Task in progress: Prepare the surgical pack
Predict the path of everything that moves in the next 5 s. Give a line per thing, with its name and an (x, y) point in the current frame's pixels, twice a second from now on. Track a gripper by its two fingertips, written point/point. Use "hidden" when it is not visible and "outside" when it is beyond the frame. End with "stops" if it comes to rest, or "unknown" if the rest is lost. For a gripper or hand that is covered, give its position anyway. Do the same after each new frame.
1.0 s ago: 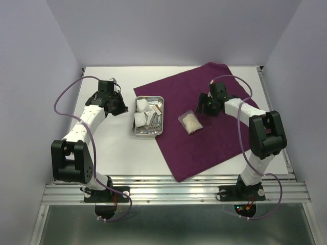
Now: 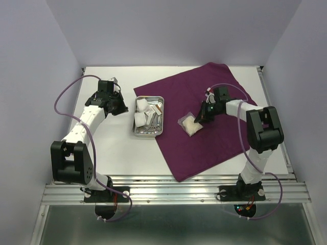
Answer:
clear pouch with beige contents: (190, 125) (181, 123) (171, 121) (162, 119) (153, 118) stops
left gripper: (128, 108)/(127, 111) (126, 106)/(125, 110) (124, 105)/(123, 108) (122, 103)/(120, 106) (121, 102)/(118, 105) (140, 107)/(138, 110) (153, 109)/(150, 111) (155, 105)/(152, 108) (157, 102)/(154, 104) (150, 103)/(148, 106) (142, 108)/(138, 111)
right gripper: (195, 121)/(198, 123) (185, 119)/(188, 121) (175, 116)/(177, 119) (165, 114)/(167, 117) (154, 112)/(157, 115) (166, 108)/(171, 115) (180, 106)/(185, 114) (194, 105)/(200, 112) (207, 103)/(214, 111) (211, 101)/(219, 109) (209, 102)/(217, 109)

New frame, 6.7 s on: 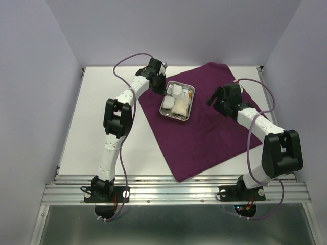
clear pouch with beige contents: (181, 106) (188, 108) (192, 109) (192, 109) (192, 109) (192, 109) (192, 109) (192, 109) (192, 109) hidden hidden
metal tray with supplies: (177, 101) (185, 103) (189, 104) stops
purple cloth: (202, 118) (202, 118) (202, 118) (202, 118) (202, 118) (203, 119) (206, 120) (209, 122) stops
left gripper: (167, 92)/(164, 94) (175, 94)/(172, 95) (171, 90)/(167, 91) (151, 86)/(144, 89) (141, 90)/(130, 94) (149, 94)/(140, 96) (167, 94)/(161, 96) (185, 94)/(181, 96) (199, 99)/(197, 101) (206, 107)/(203, 108) (189, 103)/(184, 103)
right gripper: (207, 104)/(216, 110) (207, 108)/(216, 114) (206, 108)/(214, 115) (204, 106)/(210, 112) (203, 106)/(208, 111) (206, 106)/(212, 112) (214, 108)/(222, 116) (222, 110)/(233, 120) (226, 112)/(239, 124) (225, 113)/(238, 125) (216, 110)/(227, 121)

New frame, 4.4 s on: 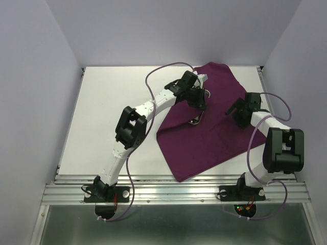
left gripper: (206, 107)/(203, 109) (198, 104)/(192, 105) (163, 99)/(160, 101) (163, 106)/(161, 107) (163, 105)/(161, 107) (164, 105)/(161, 106) (165, 104)/(162, 106) (165, 106)/(163, 108) (164, 102)/(162, 104) (163, 98)/(160, 99) (162, 96)/(160, 98)
right gripper: (226, 113)/(239, 126) (219, 110)/(231, 122) (205, 111)/(214, 120) (204, 111)/(212, 118) (208, 111)/(212, 116) (210, 113)/(212, 115) (210, 114)/(212, 117) (210, 115)/(212, 118) (213, 115)/(218, 119) (216, 114)/(226, 120) (218, 113)/(224, 118)

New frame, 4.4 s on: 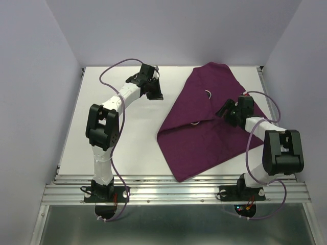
left gripper: (163, 98)/(160, 100) (163, 97)/(160, 98) (162, 95)/(160, 97) (162, 95)/(160, 97) (163, 96)/(161, 98) (164, 97)/(161, 98) (164, 97)/(161, 99) (161, 100)/(158, 102) (156, 105)/(153, 108) (149, 103)/(147, 106) (148, 102)/(146, 105)
right gripper: (216, 114)/(226, 121) (217, 113)/(224, 118) (218, 112)/(223, 116) (214, 113)/(217, 116) (208, 114)/(211, 117) (208, 114)/(211, 116) (215, 109)/(218, 112) (216, 106)/(220, 109) (204, 113)/(209, 117) (181, 149)/(186, 159) (176, 163)/(180, 169)

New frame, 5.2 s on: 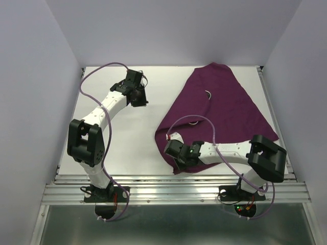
left gripper: (148, 103)/(146, 106) (149, 103)/(147, 107) (150, 104)/(148, 107) (153, 114)/(150, 116) (157, 129)/(153, 131) (161, 144)/(155, 146) (162, 146)/(156, 147) (163, 136)/(159, 138) (167, 129)/(163, 131) (167, 126)/(163, 129) (167, 125)/(163, 128)
right gripper: (175, 166)/(179, 170) (179, 158)/(184, 159) (182, 149)/(190, 149) (189, 139)/(196, 138) (198, 128)/(203, 128) (206, 116)/(209, 118) (208, 113)/(211, 116) (211, 106)/(214, 109) (212, 90)/(215, 93) (209, 88)/(213, 90) (206, 90)/(210, 93)

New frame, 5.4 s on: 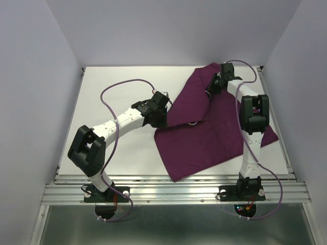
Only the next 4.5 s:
left gripper: (167, 125)/(163, 128) (167, 123)/(163, 126) (164, 125)/(160, 127) (157, 142)/(151, 144) (163, 156)/(155, 158) (169, 162)/(162, 162) (170, 161)/(164, 161) (170, 158)/(164, 159) (169, 156)/(165, 156) (169, 153)/(165, 154)
right gripper: (206, 91)/(209, 93) (210, 88)/(214, 91) (222, 93)/(228, 98) (214, 109)/(218, 112) (208, 115)/(211, 118) (206, 115)/(209, 118) (207, 116)/(210, 118) (208, 116)/(211, 119) stops

